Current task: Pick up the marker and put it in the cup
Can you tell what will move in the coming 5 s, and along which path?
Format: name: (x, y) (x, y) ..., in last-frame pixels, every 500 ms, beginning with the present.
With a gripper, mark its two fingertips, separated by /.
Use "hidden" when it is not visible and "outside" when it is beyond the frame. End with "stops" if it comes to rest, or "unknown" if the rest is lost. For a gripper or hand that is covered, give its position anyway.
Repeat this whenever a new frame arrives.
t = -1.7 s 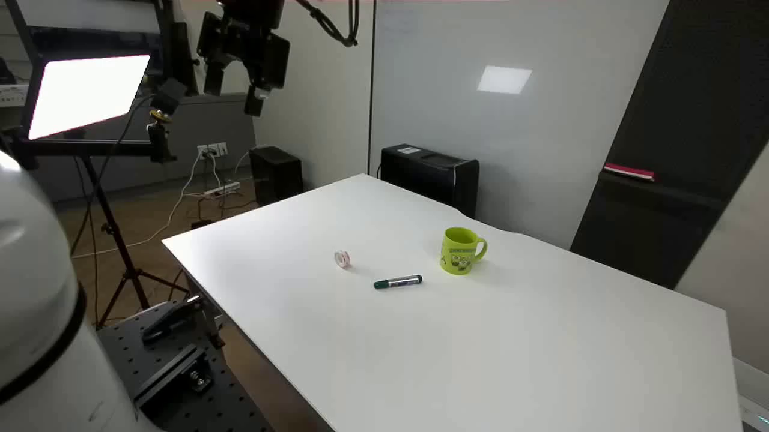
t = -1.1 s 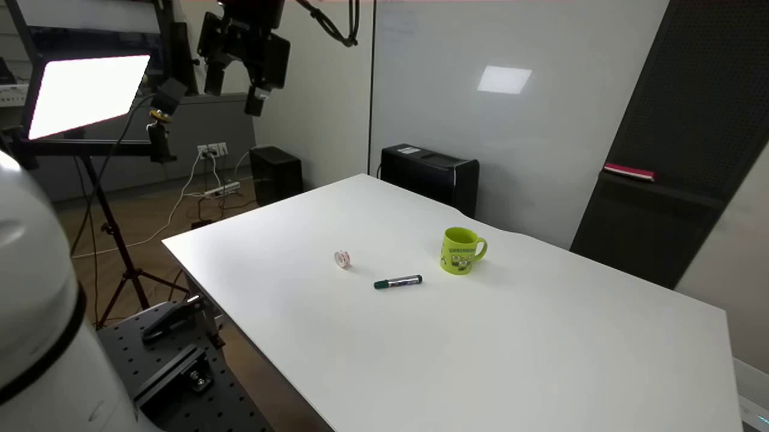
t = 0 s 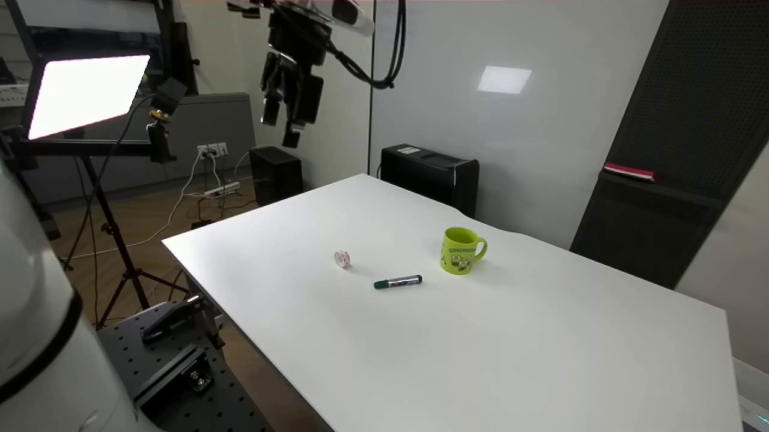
gripper: (290, 146)/(271, 125) (331, 171)/(323, 148) (366, 211)/(363, 188) (397, 252)/(394, 229) (411, 256)/(407, 235) (397, 262)/(393, 243) (395, 272)/(391, 251) (380, 274)/(379, 253) (380, 283)/(378, 261) (384, 294)/(382, 271) (385, 304)/(383, 281)

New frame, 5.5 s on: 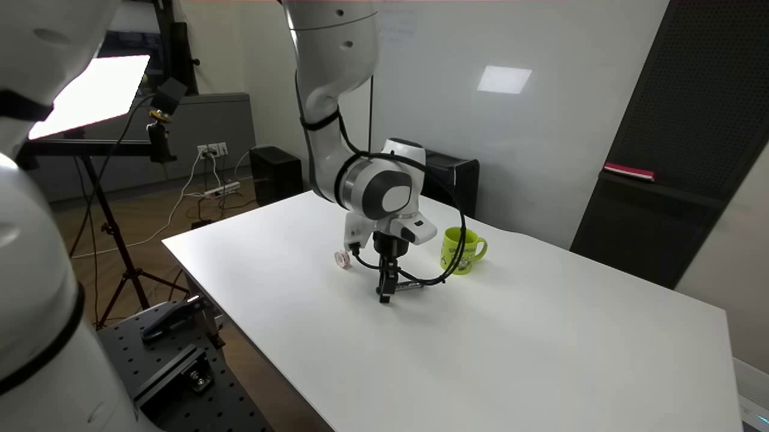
green-capped marker: (400, 287) (403, 281) (406, 265) (416, 249) (427, 233) (438, 223) (451, 227) (463, 230) (468, 231) stops
gripper: (385, 300)/(383, 289) (391, 293)/(390, 290) (389, 268)/(389, 266) (385, 238)/(385, 235) (401, 223)/(401, 220) (422, 227)/(421, 223) (435, 235)/(435, 231) (449, 233)/(448, 230) (454, 232)/(453, 229) stops

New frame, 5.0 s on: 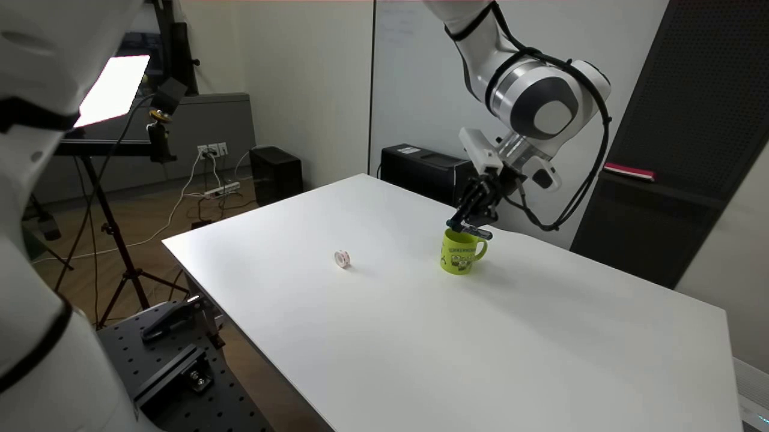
green-capped marker: (470, 229) (468, 228) (467, 228) (467, 228) (467, 228) (467, 229) (466, 233) (464, 234) (460, 230) (455, 232) (455, 236)
gripper: (455, 230)/(454, 227) (454, 229)/(452, 226) (454, 229)/(453, 226) (454, 229)/(453, 226) (454, 229)/(453, 226) (454, 230)/(453, 226) (452, 236)/(451, 233) (452, 233)/(451, 230) (448, 231)/(446, 228) (442, 233)/(440, 229) (447, 238)/(438, 221)

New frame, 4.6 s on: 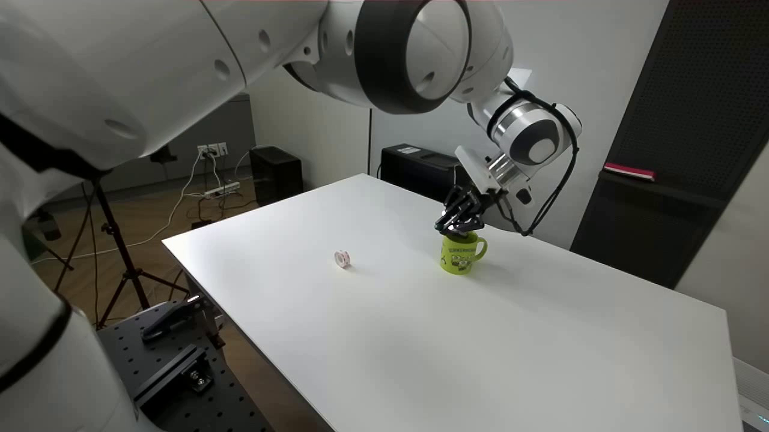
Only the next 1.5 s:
gripper: (441, 233)/(439, 228) (448, 239)/(438, 219) (453, 232)/(435, 209) (440, 216)/(416, 200)

